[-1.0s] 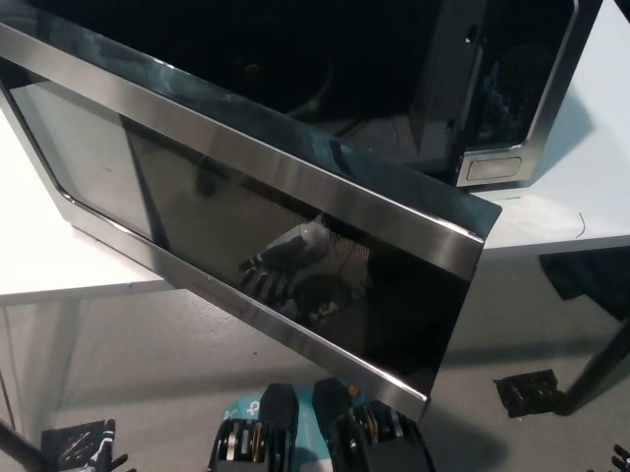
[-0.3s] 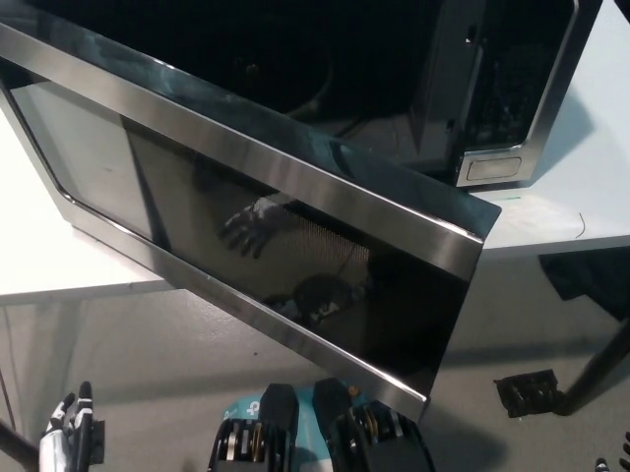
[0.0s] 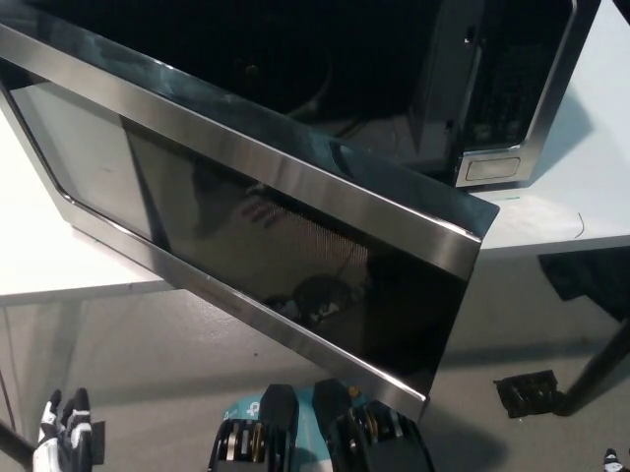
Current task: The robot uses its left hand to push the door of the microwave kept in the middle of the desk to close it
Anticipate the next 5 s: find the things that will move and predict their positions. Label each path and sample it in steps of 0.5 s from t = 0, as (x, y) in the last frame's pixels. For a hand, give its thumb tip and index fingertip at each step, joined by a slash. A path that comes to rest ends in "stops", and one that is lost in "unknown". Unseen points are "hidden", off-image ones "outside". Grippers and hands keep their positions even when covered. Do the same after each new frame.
microwave door with steel trim: (234, 201) (234, 201) (234, 201) (244, 183) (256, 139) (253, 104) (252, 100) (247, 92) stops
left robot hand: (82, 390)/(57, 392) (109, 396)/(89, 427) (164, 301)/(147, 339) (294, 234)/(269, 260) (377, 201)/(358, 213) (378, 134)/(356, 147) (366, 82)/(348, 93) (362, 70)/(345, 79) (366, 86)/(347, 97) (344, 187)/(319, 204) (188, 308)/(167, 331)
right robot hand: (610, 450)/(628, 447) (612, 455)/(628, 462) (608, 458)/(628, 459) (607, 459)/(627, 461) (607, 462)/(627, 458) (604, 467)/(628, 451) (602, 470)/(625, 448) (605, 470)/(623, 455) (605, 470)/(622, 466) (605, 470)/(622, 464) (604, 470)/(624, 452)

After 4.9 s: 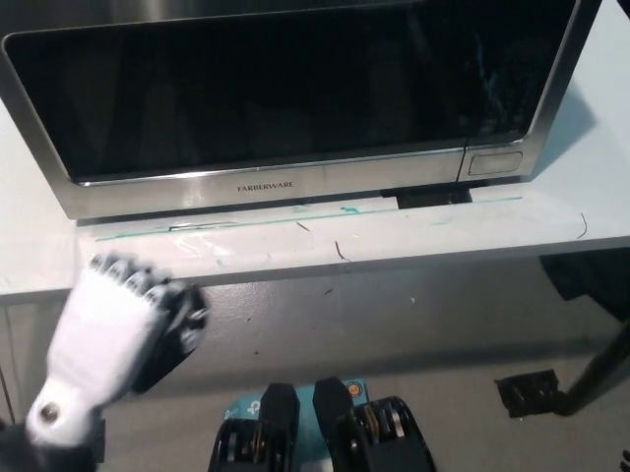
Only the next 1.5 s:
left robot hand: (195, 289)/(173, 314) (160, 385)/(143, 401) (147, 402)/(131, 390) (157, 407)/(138, 397)
right robot hand: (604, 470)/(624, 453) (603, 470)/(624, 448) (601, 470)/(622, 450) (596, 464)/(621, 441)

